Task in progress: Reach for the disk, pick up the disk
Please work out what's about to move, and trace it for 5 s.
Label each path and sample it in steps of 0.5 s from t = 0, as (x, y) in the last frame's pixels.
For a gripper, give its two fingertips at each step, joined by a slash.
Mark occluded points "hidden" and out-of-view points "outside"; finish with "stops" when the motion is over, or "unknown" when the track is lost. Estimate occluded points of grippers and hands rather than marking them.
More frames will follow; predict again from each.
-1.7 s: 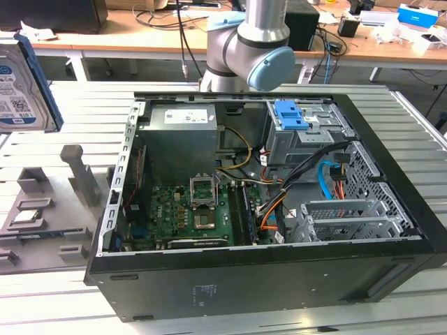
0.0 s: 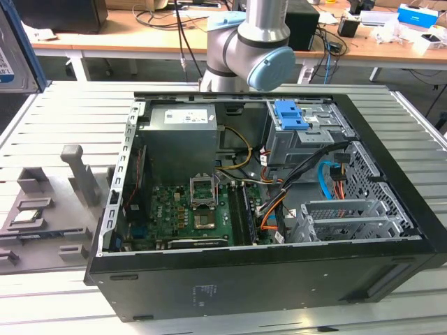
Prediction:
hard disk in blue caddy: (0, 43) (0, 40) (1, 37) (4, 35) (20, 35) (38, 39) (55, 46) (77, 51) (100, 54) (116, 54) (131, 54)
gripper: outside outside outside outside outside (8, 5)/outside (27, 17)/(19, 25) (61, 26)/(55, 34) (79, 27)/(74, 36) (99, 28)/(96, 37) (116, 29)/(113, 37)

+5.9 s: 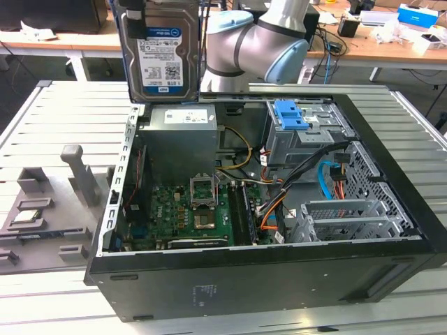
hard disk in blue caddy: (160, 54) (163, 55) (167, 56) (170, 57) (173, 58) (175, 59) (177, 61) (179, 62) (181, 63) (184, 64) (187, 65)
gripper: (140, 30)/(138, 38) (146, 30)/(144, 39) (149, 31)/(147, 40) (150, 32)/(149, 41) (151, 33)/(150, 42) (153, 34)/(152, 43) (155, 36)/(154, 45) (157, 37)/(156, 46) (159, 38)/(158, 47) (161, 38)/(160, 48) (164, 39)/(163, 49)

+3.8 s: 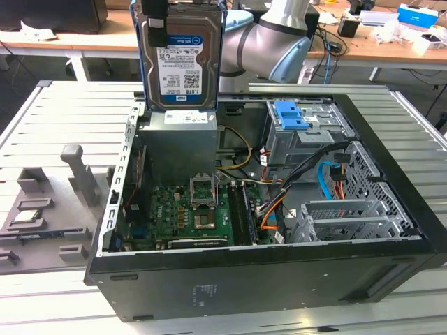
hard disk in blue caddy: (180, 63) (183, 64) (186, 65) (188, 66) (191, 67) (193, 68) (195, 69) (197, 70) (199, 72) (201, 73) (203, 75)
gripper: (158, 37)/(157, 47) (160, 38)/(160, 48) (163, 39)/(162, 49) (166, 40)/(166, 50) (169, 41)/(169, 51) (171, 43)/(171, 52) (173, 44)/(173, 54) (174, 45)/(174, 56) (176, 47)/(176, 57) (178, 48)/(178, 59) (180, 50)/(180, 61)

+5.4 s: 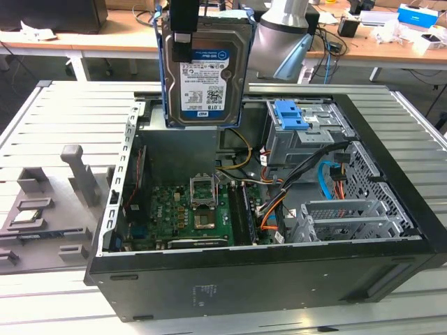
hard disk in blue caddy: (205, 76) (207, 78) (209, 80) (211, 83) (212, 86) (214, 90) (215, 96) (217, 103) (218, 113) (220, 123) (221, 132)
gripper: (181, 51)/(181, 62) (182, 53)/(183, 64) (184, 55)/(184, 66) (186, 58)/(186, 70) (187, 61)/(188, 73) (188, 64)/(188, 76) (188, 69)/(189, 82) (189, 76)/(189, 90) (189, 86)/(190, 102) (189, 95)/(190, 111) (190, 105)/(191, 123)

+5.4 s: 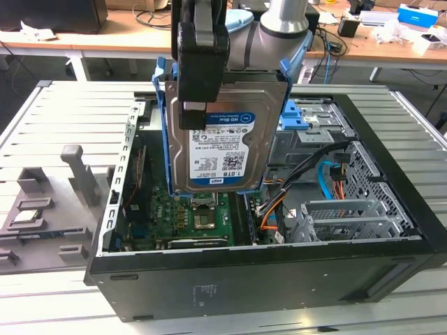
hard disk in blue caddy: (222, 138) (228, 144) (235, 150) (241, 156) (264, 156) (288, 156) (306, 156) (322, 156) (335, 156) (349, 155) (364, 155)
gripper: (190, 110)/(191, 129) (190, 118)/(191, 138) (190, 128)/(191, 149) (206, 129)/(208, 150) (223, 129)/(227, 151) (248, 129)/(254, 151) (271, 129)/(278, 151) (289, 129)/(297, 151) (302, 129)/(311, 150) (318, 129)/(329, 150) (335, 129)/(347, 150)

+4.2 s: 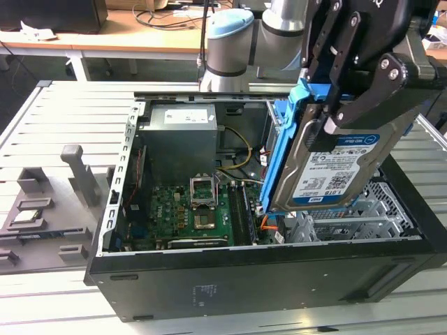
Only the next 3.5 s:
hard disk in blue caddy: (340, 156) (355, 155) (369, 155) (384, 154) (399, 154) (412, 154) (417, 154) (422, 154)
gripper: (307, 129)/(317, 150) (325, 129)/(336, 150) (340, 129)/(353, 150) (356, 129)/(370, 150) (371, 129)/(385, 150) (386, 129)/(402, 150) (394, 129)/(410, 150) (394, 129)/(409, 149)

